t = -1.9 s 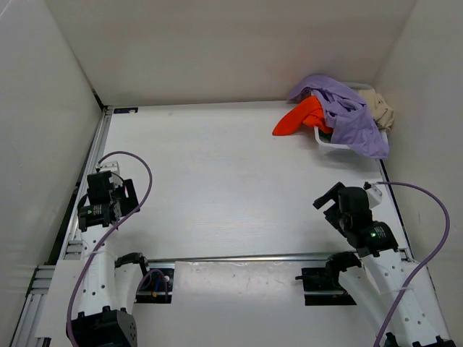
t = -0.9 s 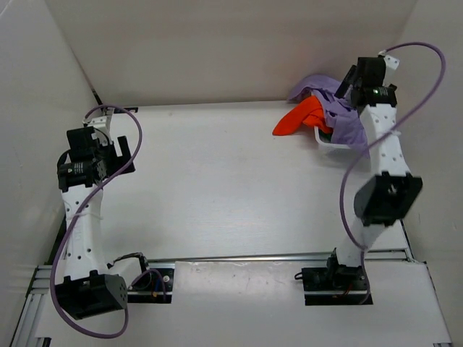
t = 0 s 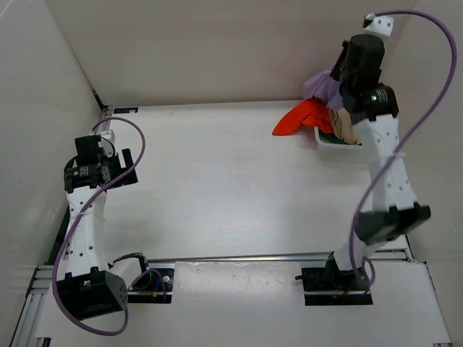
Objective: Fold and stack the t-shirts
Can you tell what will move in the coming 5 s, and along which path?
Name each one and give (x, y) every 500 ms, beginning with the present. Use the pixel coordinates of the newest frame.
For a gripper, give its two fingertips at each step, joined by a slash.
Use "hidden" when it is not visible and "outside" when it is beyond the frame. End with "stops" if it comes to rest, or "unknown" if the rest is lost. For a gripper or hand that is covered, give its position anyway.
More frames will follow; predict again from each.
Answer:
purple t-shirt: (340, 93) (253, 145) (203, 194) (199, 193) (196, 191) (199, 191) (213, 191) (219, 191) (219, 191) (222, 175) (226, 156)
robot's left gripper: (106, 184)/(133, 177) (105, 182)/(133, 176) (114, 175)/(141, 171) (145, 211)/(165, 218) (138, 183)/(157, 186) (159, 216)/(179, 225) (166, 226)/(180, 235) (167, 225)/(170, 227) (148, 230)/(165, 239) (156, 241)/(157, 241) (138, 153)/(140, 153)
robot's right gripper: (345, 61)/(345, 61) (274, 61)/(274, 61) (237, 127)/(261, 131) (248, 150)/(270, 153) (243, 159)/(250, 161) (258, 162)/(258, 162) (285, 137)/(285, 137) (272, 111)/(289, 122) (228, 158)/(249, 157) (240, 169)/(240, 169) (274, 97)/(274, 97)

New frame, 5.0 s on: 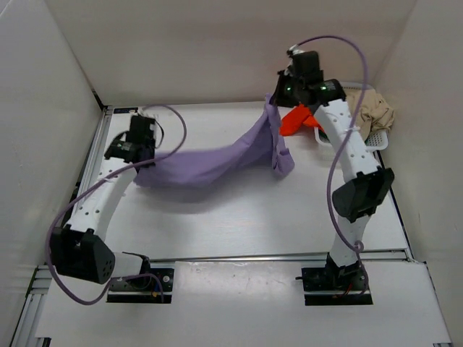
purple t-shirt: (226, 155) (224, 182) (222, 193) (221, 193) (222, 193) (222, 193) (223, 193) (223, 193) (228, 173) (239, 147) (238, 155)
robot's left gripper: (141, 161)/(142, 161) (140, 203)/(143, 204) (130, 232)/(149, 237) (124, 226)/(142, 226) (131, 231)/(136, 230) (136, 226)/(137, 226) (138, 226)/(139, 226) (137, 226)/(138, 226) (128, 206)/(129, 206) (74, 119)/(75, 119) (109, 109)/(110, 109)
robot's right gripper: (270, 101)/(270, 101) (296, 173)/(304, 176) (298, 198)/(314, 206) (277, 176)/(293, 179) (285, 184)/(285, 184) (288, 189)/(293, 190) (289, 199)/(291, 199) (290, 201)/(298, 202) (299, 176)/(299, 176) (400, 109)/(400, 109) (330, 51)/(330, 51)

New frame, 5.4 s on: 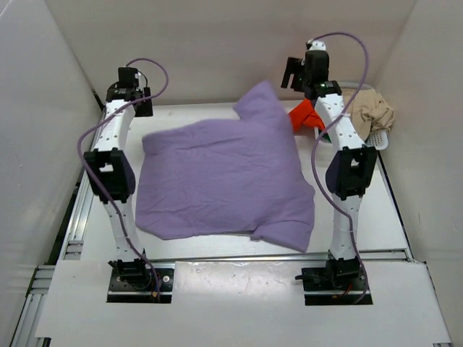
purple t-shirt: (229, 176) (225, 181) (224, 181) (221, 179) (216, 174) stops
robot's left gripper: (123, 116)/(145, 114) (107, 191)/(132, 189) (121, 219)/(144, 214) (140, 217)/(141, 216) (135, 182)/(142, 181) (123, 214)/(139, 211) (137, 225)/(147, 223) (142, 222)/(144, 222) stops
robot's right gripper: (285, 78)/(305, 81) (293, 136)/(319, 141) (289, 224)/(313, 232) (294, 224)/(294, 224) (271, 165)/(283, 173) (279, 174)/(291, 179) (278, 189)/(290, 194) (280, 181)/(291, 185) (275, 178)/(275, 178) (236, 169)/(246, 171) (258, 164)/(261, 165)

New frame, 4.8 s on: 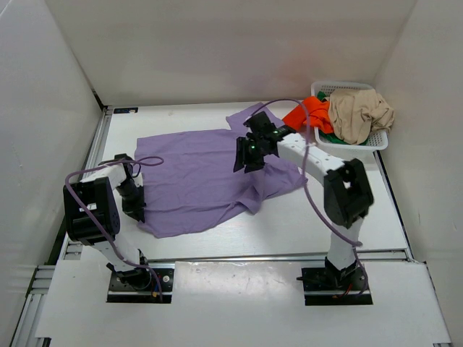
purple t-shirt: (216, 172) (216, 172) (216, 172) (216, 172) (216, 172) (216, 172) (214, 177) (217, 187) (219, 193) (220, 198) (220, 198)
robot's left gripper: (142, 222)/(144, 221) (142, 222)/(144, 222) (142, 222)/(144, 222) (142, 222)/(144, 222) (142, 222)/(144, 222) (142, 222)/(144, 222) (131, 224)/(133, 224) (123, 224)/(125, 223) (124, 227)/(126, 226) (123, 228)/(129, 227) (116, 184)/(133, 182)
robot's right gripper: (235, 169)/(245, 170) (264, 171)/(267, 172) (256, 176)/(267, 178) (254, 174)/(262, 176) (255, 169)/(267, 170) (261, 171)/(261, 171) (281, 194)/(281, 194) (293, 218)/(293, 218) (301, 256)/(304, 257) (301, 250)/(303, 251) (269, 175)/(276, 176)

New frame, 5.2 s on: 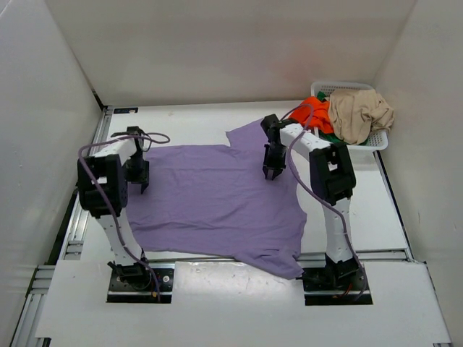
purple t-shirt: (220, 198) (208, 184) (210, 171) (210, 171) (210, 171) (208, 172) (206, 173) (204, 175) (206, 161) stops
robot's left gripper: (126, 192)/(141, 192) (124, 162)/(137, 163) (120, 153)/(143, 152) (98, 209)/(121, 201) (105, 210)/(124, 201) (114, 205)/(115, 204) (117, 211)/(119, 211) (111, 216)/(113, 216) (108, 197)/(109, 197) (114, 192)/(116, 192) (115, 190)/(116, 189)
robot's right gripper: (266, 177)/(272, 178) (258, 150)/(263, 153) (253, 129)/(268, 136) (259, 182)/(278, 184) (262, 222)/(281, 222) (257, 234)/(276, 233) (259, 242)/(262, 242) (273, 230)/(273, 230) (281, 184)/(281, 184) (276, 172)/(276, 172) (272, 167)/(272, 167)

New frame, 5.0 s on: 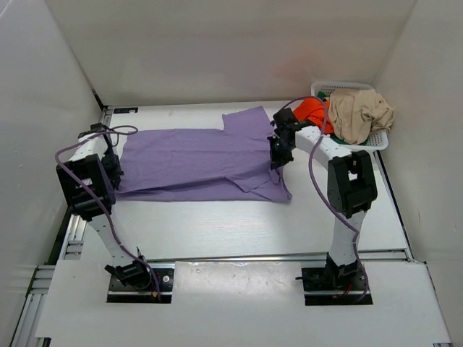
purple t-shirt: (207, 160) (207, 160) (207, 159) (208, 158) (208, 158) (208, 164) (213, 187) stops
robot's left gripper: (115, 190)/(116, 189) (108, 173)/(117, 171) (97, 184)/(114, 177) (105, 197)/(123, 190) (115, 194)/(125, 190) (119, 195)/(121, 195) (104, 227)/(122, 222) (116, 212)/(135, 213) (119, 206)/(138, 208) (106, 187)/(124, 186) (111, 211)/(132, 211)
robot's right gripper: (272, 167)/(272, 167) (273, 163)/(274, 163) (267, 159)/(282, 161) (278, 183)/(297, 187) (274, 192)/(290, 198) (288, 199)/(288, 199) (298, 228)/(298, 228) (299, 228)/(299, 228) (301, 227)/(301, 227) stops

